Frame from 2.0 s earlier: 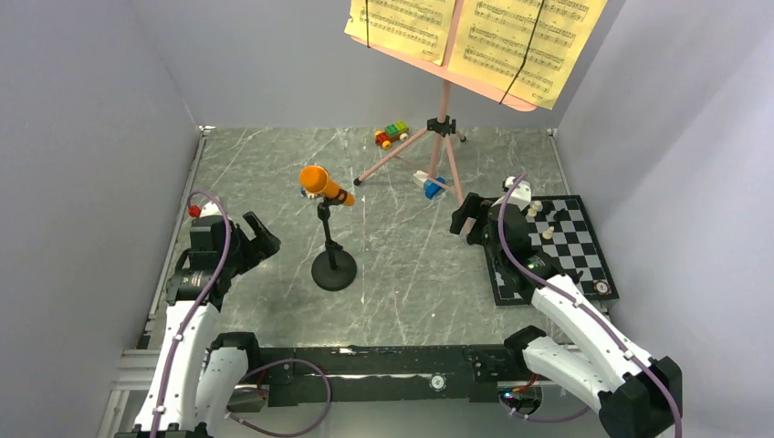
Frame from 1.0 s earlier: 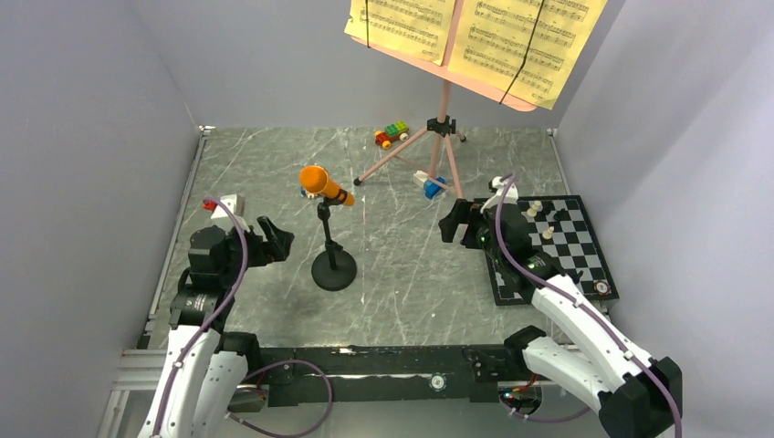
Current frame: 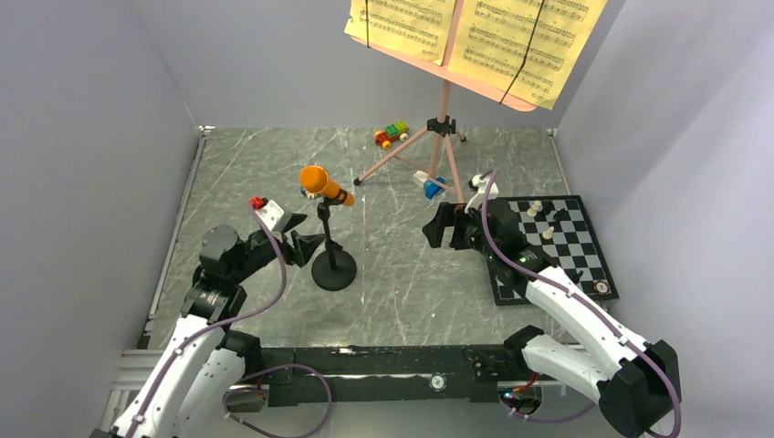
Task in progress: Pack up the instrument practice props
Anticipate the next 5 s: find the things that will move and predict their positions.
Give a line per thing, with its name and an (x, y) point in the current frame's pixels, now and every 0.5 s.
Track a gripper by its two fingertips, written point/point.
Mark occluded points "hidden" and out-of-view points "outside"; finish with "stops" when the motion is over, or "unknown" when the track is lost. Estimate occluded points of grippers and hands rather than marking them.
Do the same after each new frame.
orange toy microphone: (325, 185) (325, 184) (327, 183) (338, 191) (356, 195) (361, 190) (360, 187) (357, 186) stops
black round-base microphone stand: (331, 252) (331, 251) (334, 252) (350, 258) (357, 257) stops
robot's left gripper: (307, 216)/(325, 234) (323, 214)/(333, 223) (332, 218)/(332, 219) (346, 226)/(347, 226) (363, 227)/(363, 228) (364, 223)/(364, 224) (363, 222)/(364, 223) stops
robot's right gripper: (424, 228)/(455, 226) (423, 228)/(454, 226) (416, 234)/(446, 230) (397, 240)/(423, 233) (380, 248)/(403, 242) (372, 257)/(389, 251) (368, 252)/(377, 246) (366, 248)/(367, 247) (364, 248)/(365, 247) (364, 253)/(371, 243) (375, 246)/(404, 228)

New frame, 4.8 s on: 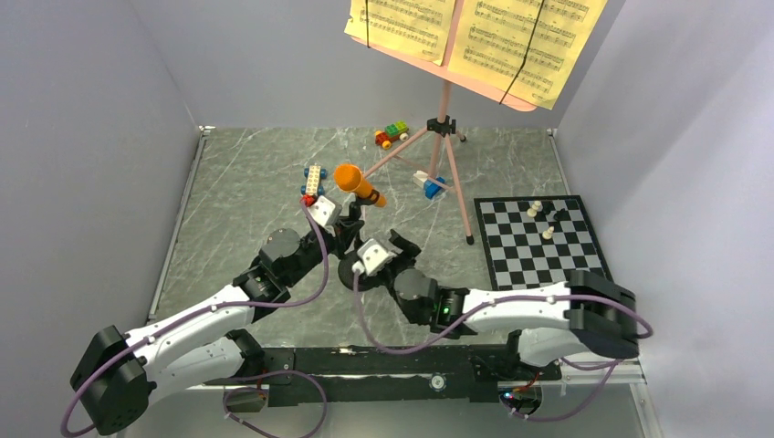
robot's right gripper: (365, 253)/(389, 230) (378, 240)/(403, 233) (360, 253)/(374, 256) (357, 246)/(363, 249) (360, 247)/(361, 247) (360, 247)/(361, 246) (361, 247)/(362, 246) (365, 253)/(388, 231) (380, 241)/(410, 226) (374, 248)/(399, 239) (365, 249)/(379, 247)

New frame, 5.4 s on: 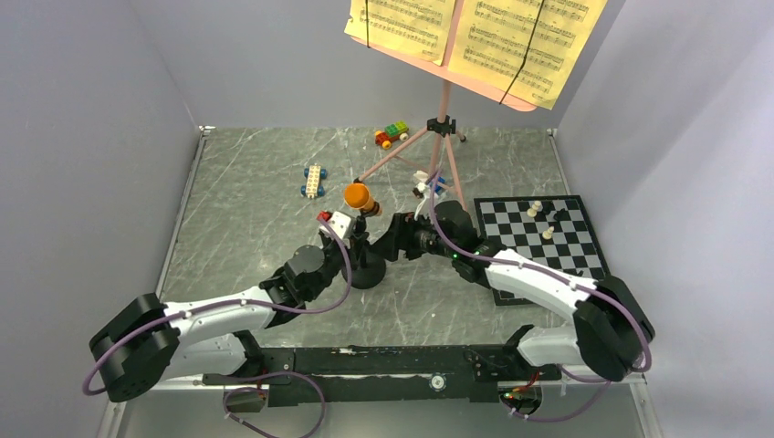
robot's left gripper: (366, 233)/(366, 233) (361, 235)/(367, 238) (343, 237)/(371, 252) (340, 224)/(371, 241) (358, 225)/(369, 232) (361, 227)/(366, 230) (362, 234)/(367, 237) stops
robot's right gripper: (371, 247)/(390, 243) (384, 249)/(406, 242) (387, 248)/(410, 241) (389, 249)/(413, 242) (393, 250)/(418, 243) (394, 250)/(418, 242) (391, 241)/(413, 230) (371, 240)/(395, 216) (366, 230)/(391, 204) (353, 224)/(376, 198) (355, 214)/(363, 204)

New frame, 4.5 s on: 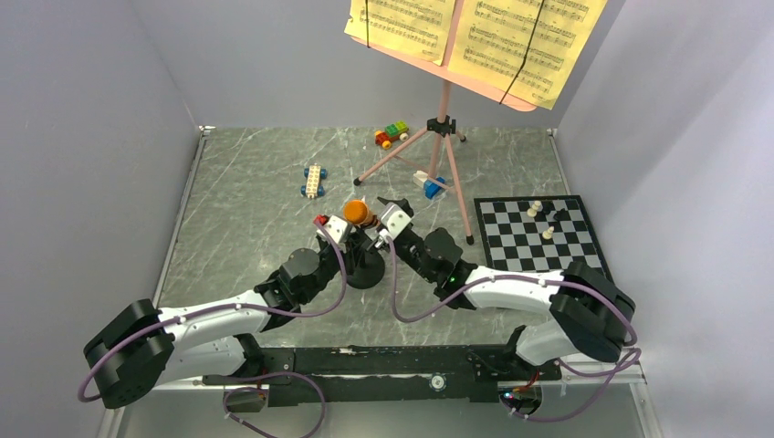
orange toy microphone: (358, 213) (358, 212) (359, 210) (366, 201) (396, 171) (422, 184) (428, 206) (407, 222) (381, 235) (332, 223) (262, 205)
robot's left gripper: (362, 237)/(367, 240) (362, 237)/(367, 240) (362, 238)/(367, 241) (362, 239)/(367, 242) (363, 240)/(368, 243) (344, 236)/(370, 249) (331, 237)/(362, 251) (346, 240)/(367, 267) (388, 236)/(399, 268) (375, 243)/(381, 254) (257, 218)/(267, 212)
robot's right gripper: (354, 223)/(376, 198) (354, 215)/(363, 203) (348, 210)/(360, 196) (352, 207)/(363, 195) (391, 165)/(406, 159) (412, 178)/(428, 173) (417, 201)/(432, 196) (390, 212)/(400, 204) (359, 238)/(365, 229) (354, 237)/(372, 214) (386, 208)/(414, 196)

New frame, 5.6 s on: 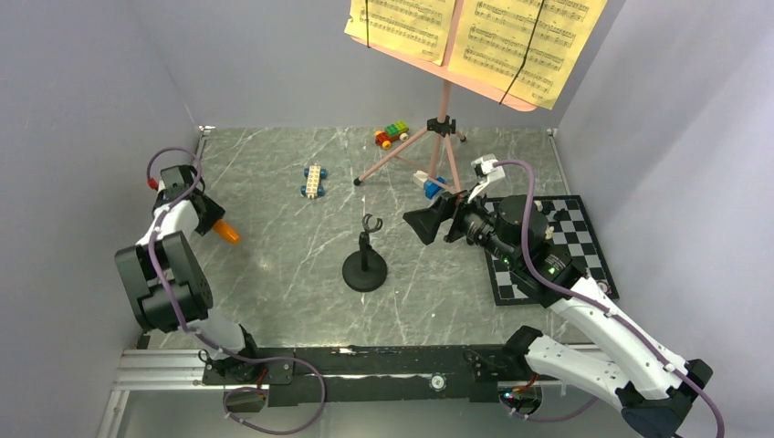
black round-base microphone stand: (365, 261) (365, 261) (365, 261) (365, 261) (365, 261) (365, 261) (365, 261) (367, 261) (358, 251) (313, 216) (253, 186)
robot's left gripper: (211, 226)/(220, 217) (217, 231)/(225, 223) (215, 232)/(227, 221) (214, 228)/(231, 214) (277, 175)/(296, 169) (334, 240)/(349, 250) (350, 260)/(364, 271) (363, 249)/(374, 257) (367, 248)/(372, 252) (313, 197)/(319, 198) (236, 177)/(241, 175)
robot's right gripper: (406, 213)/(435, 202) (403, 217)/(433, 207) (405, 217)/(437, 207) (408, 216)/(439, 207) (407, 219)/(439, 209) (408, 225)/(440, 216) (408, 227)/(440, 218) (409, 230)/(441, 221) stops

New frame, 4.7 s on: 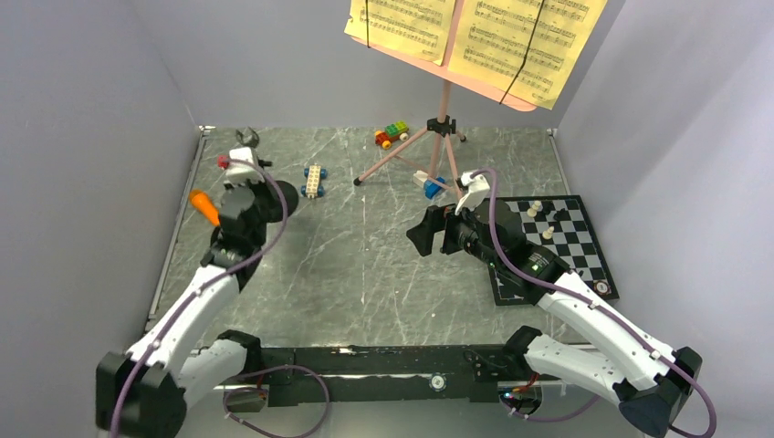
black round-base microphone stand: (267, 183) (244, 188) (233, 182) stops
pink tripod music stand with sheet music: (455, 87) (455, 87) (455, 87) (455, 87) (455, 87) (455, 87) (455, 87) (455, 86) (452, 85) (449, 93) (447, 101)
robot's left gripper: (261, 175)/(267, 174) (230, 180)/(235, 179) (225, 165)/(230, 164) (221, 174)/(239, 169) (214, 182)/(237, 171) (308, 181)/(338, 183) (314, 200)/(345, 201) (320, 181)/(352, 183) (334, 182)/(365, 188) (334, 183)/(365, 190) (347, 172)/(375, 186)
robot's right gripper: (409, 231)/(440, 222) (405, 236)/(436, 226) (402, 237)/(433, 228) (402, 234)/(432, 225) (404, 232)/(435, 223) (430, 193)/(465, 197) (444, 174)/(471, 177) (448, 168)/(460, 169) (448, 170)/(453, 170) (444, 178)/(449, 177) (438, 188)/(443, 188)

